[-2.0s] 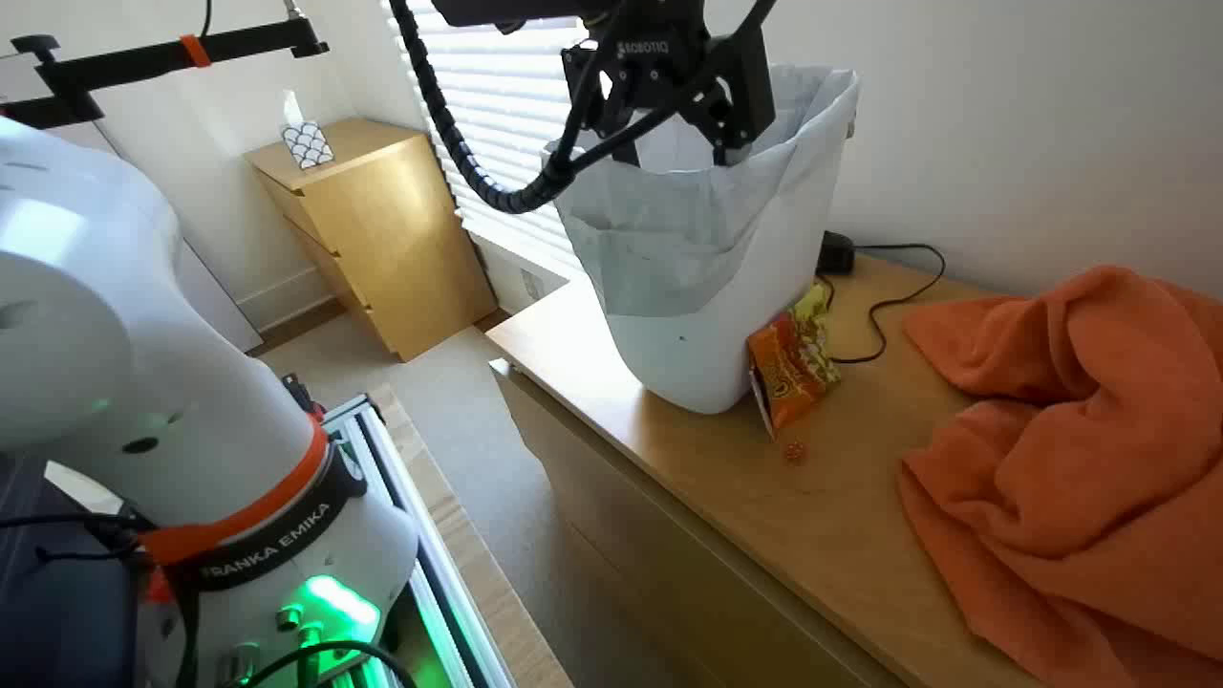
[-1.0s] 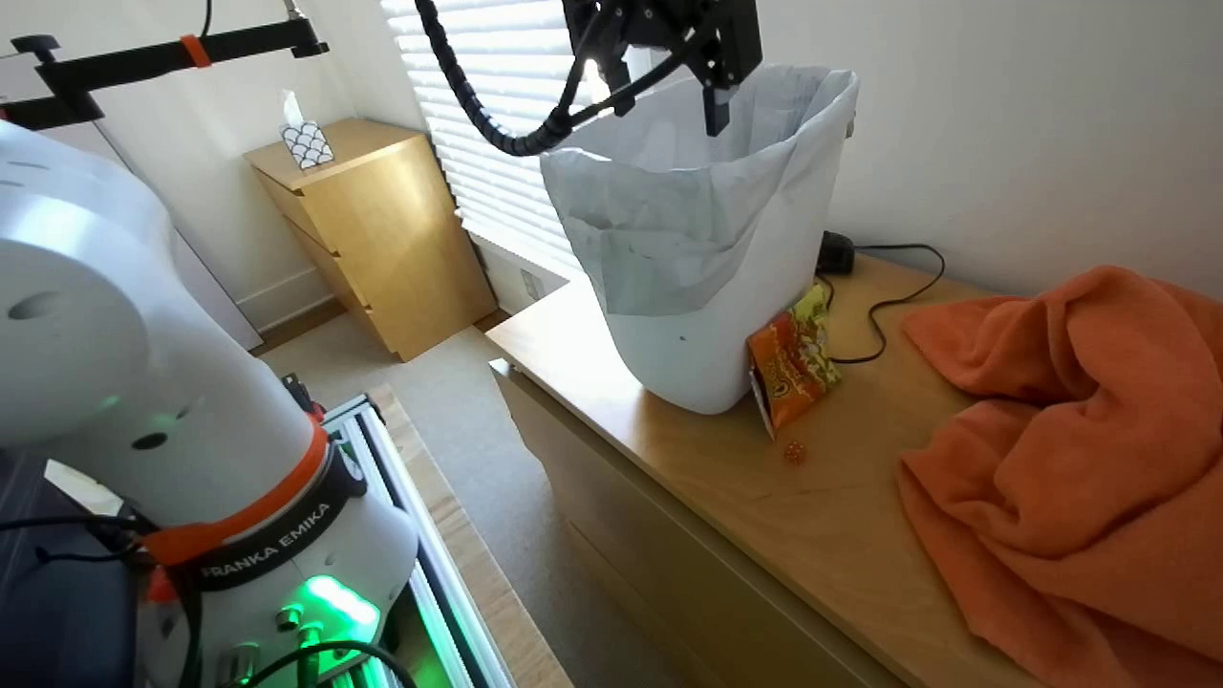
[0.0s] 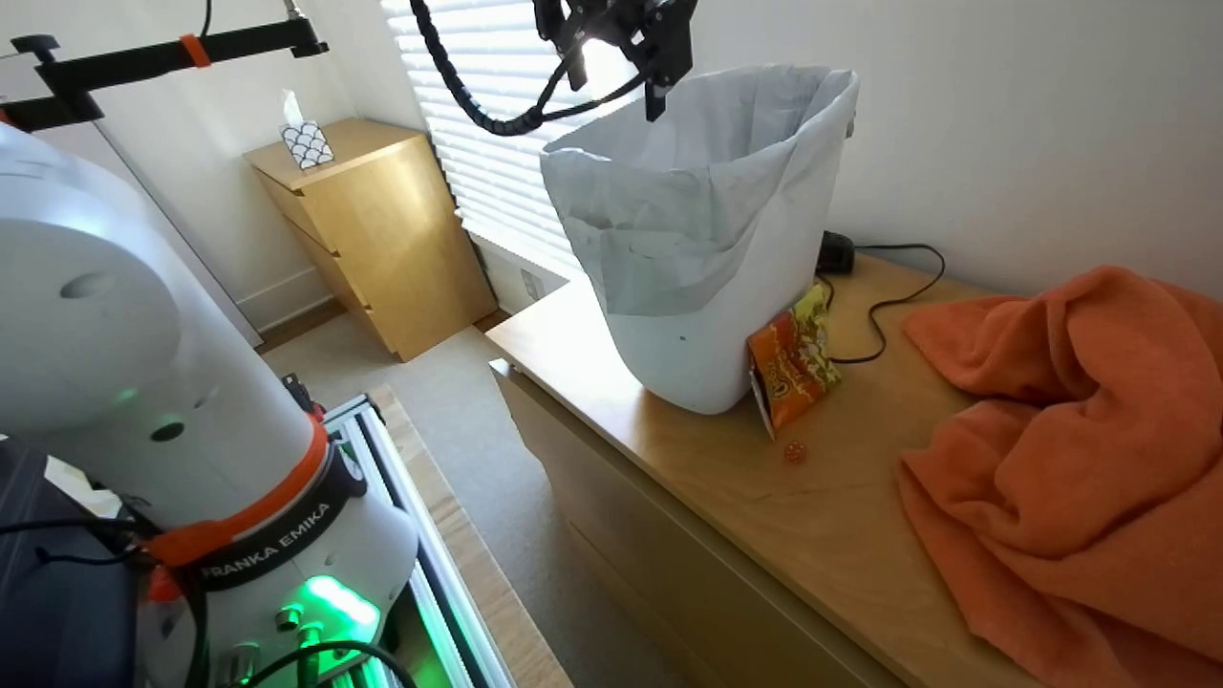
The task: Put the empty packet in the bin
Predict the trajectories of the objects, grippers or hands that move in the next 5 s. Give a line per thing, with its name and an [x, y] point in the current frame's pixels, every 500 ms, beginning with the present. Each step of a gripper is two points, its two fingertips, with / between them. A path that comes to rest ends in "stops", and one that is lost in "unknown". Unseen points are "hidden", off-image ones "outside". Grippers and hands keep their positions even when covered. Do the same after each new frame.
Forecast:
white bin with plastic liner: [699, 233] [699, 233] [701, 233] [704, 231] [708, 228] [711, 224] [712, 220] [728, 221] [749, 228] stops
orange Cheetos packet: [791, 357] [791, 357] [791, 360] [792, 362] [792, 363] [791, 365] [784, 370] [787, 383] [791, 398] stops
black Robotiq gripper: [577, 88]/[652, 118] [584, 124]/[634, 160] [603, 151]/[621, 165] [612, 155]/[622, 163] [619, 150]/[628, 158] [624, 143]/[633, 151] [626, 132]/[634, 139] [640, 142]/[647, 148] [661, 157]/[669, 163] stops

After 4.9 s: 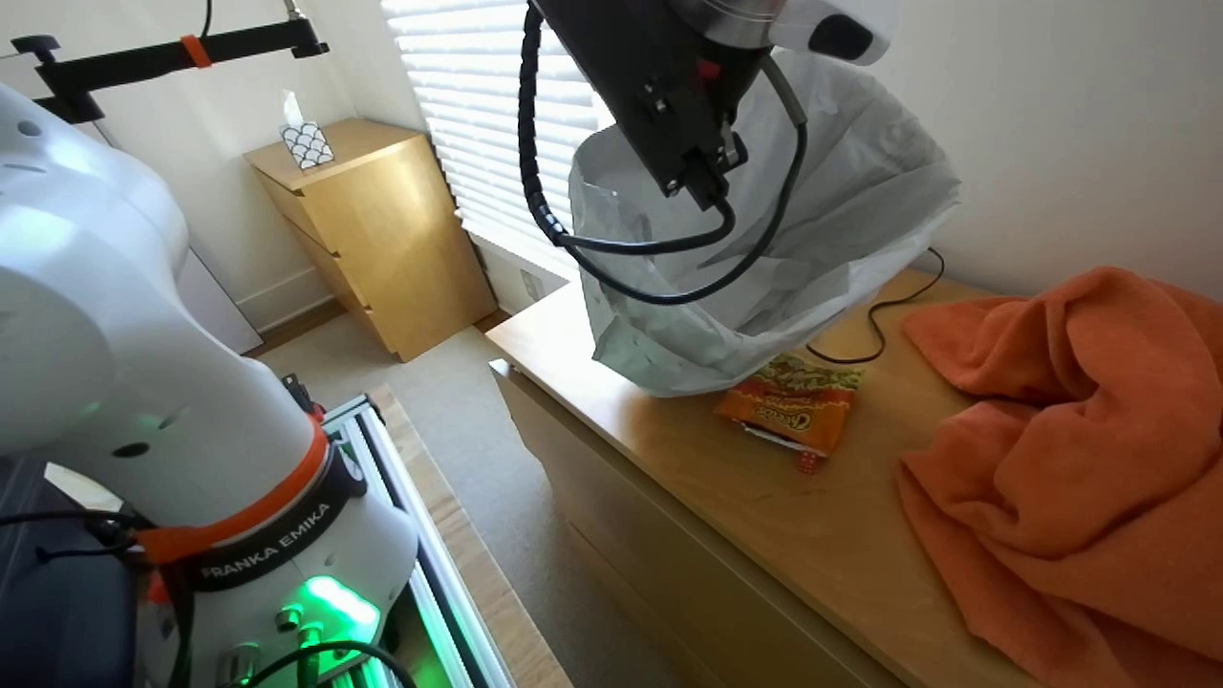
white bin with plastic liner: [745, 226] [750, 234] [754, 243] [755, 250] [745, 252] [750, 247] [711, 293] [688, 313] [669, 313] [656, 313] [644, 312]
orange Cheetos packet: [791, 398] [797, 400] [803, 402] [811, 405] [827, 408] stops
black Robotiq gripper: [661, 159]/[669, 166] [675, 177]/[683, 184] [690, 194]/[697, 202] [703, 211]/[710, 219] [717, 215]/[724, 223] [701, 204]/[708, 211] [661, 231]/[668, 238] [648, 251]/[655, 259] [638, 246]/[645, 254] stops

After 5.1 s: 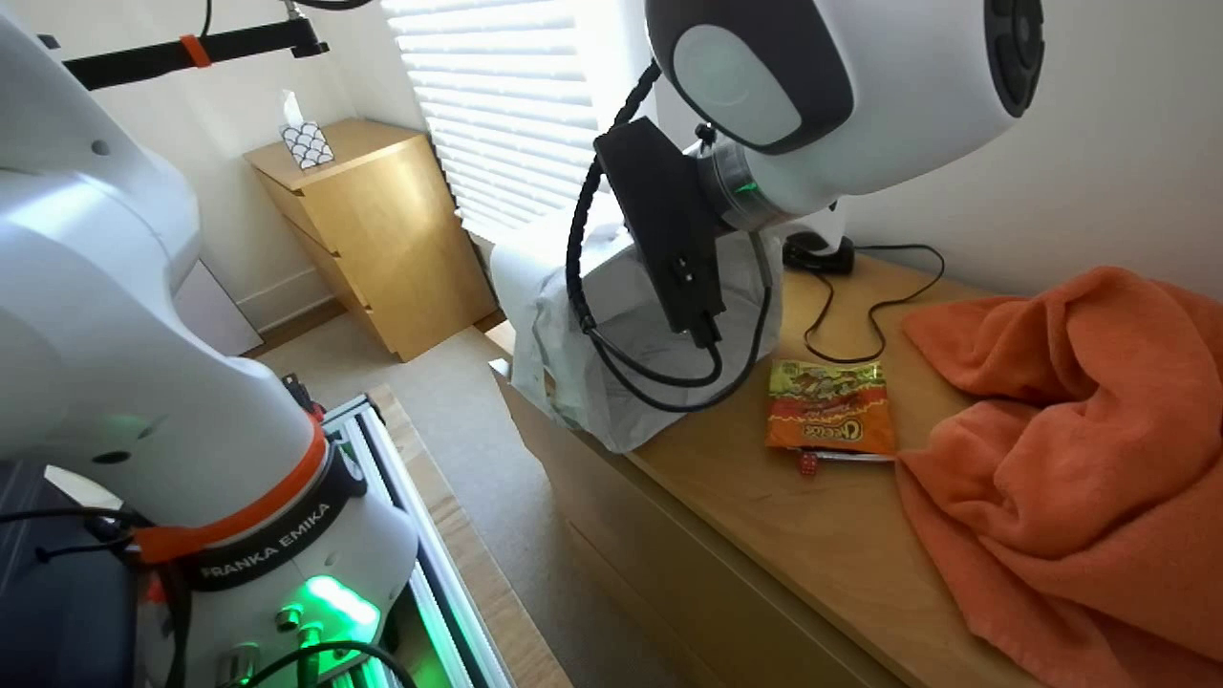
black Robotiq gripper: [629, 245]/[636, 252] [628, 235]/[660, 286] [644, 222]/[692, 304] [693, 201]/[764, 273] [711, 201]/[787, 264] [749, 253]/[819, 337] [780, 285]/[854, 369] [799, 328]/[875, 406] [809, 348]/[891, 414] [810, 353]/[893, 410] [809, 369]/[877, 421]

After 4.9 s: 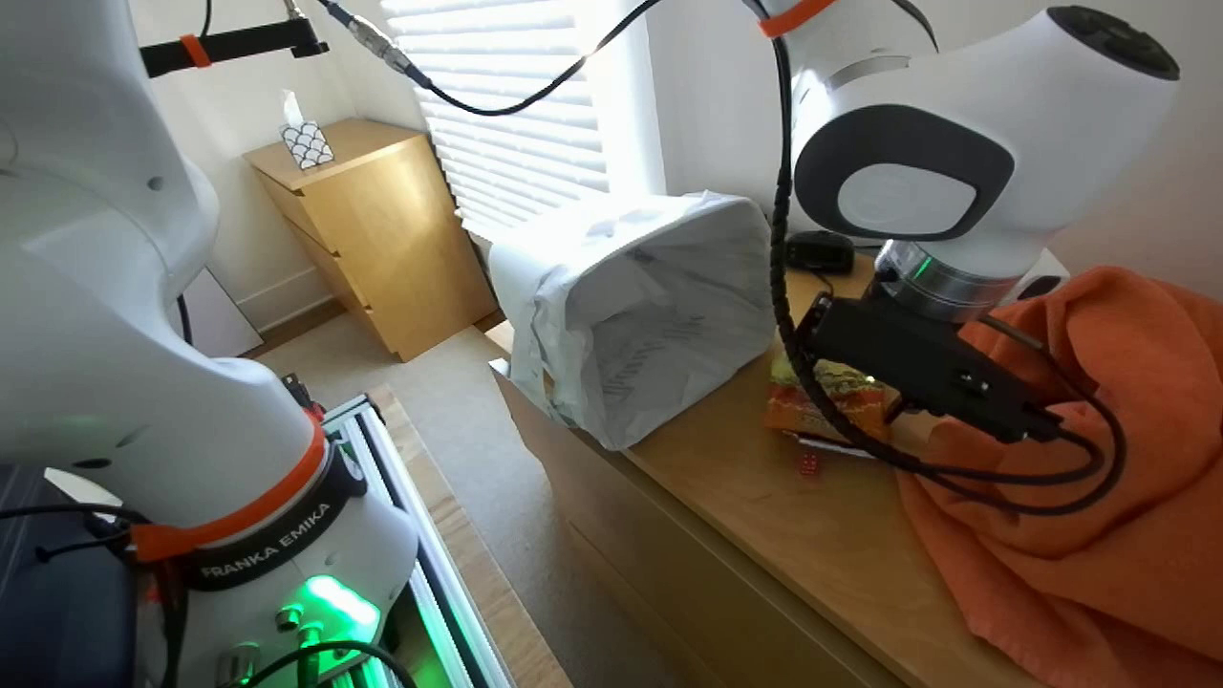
orange Cheetos packet: [829, 399] [807, 395] [791, 388] [788, 388] [787, 388] [785, 387] [755, 378] [710, 339] [703, 327] [673, 321] [653, 319]
black Robotiq gripper: [808, 363]/[885, 420] [813, 383]/[857, 422] [818, 396]/[835, 415] [813, 371]/[869, 415] [803, 369]/[872, 417] [803, 384]/[838, 411] [787, 380]/[795, 390] [748, 351]/[752, 360] [738, 338]/[741, 348] [705, 334]/[709, 343] [689, 323]/[697, 344]

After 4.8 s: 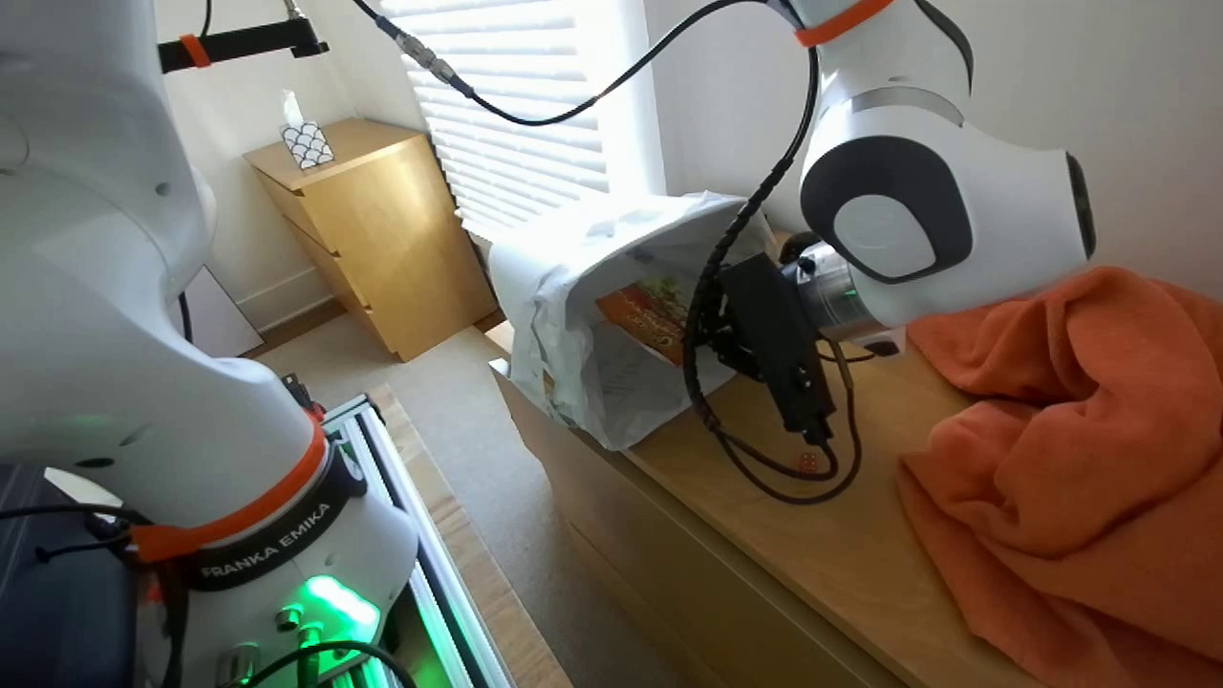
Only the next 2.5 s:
black Robotiq gripper: [686, 331]/[690, 340] [695, 311]/[709, 351] [703, 292]/[727, 362] [717, 253]/[757, 341] [741, 175]/[810, 259] [765, 97]/[862, 176]

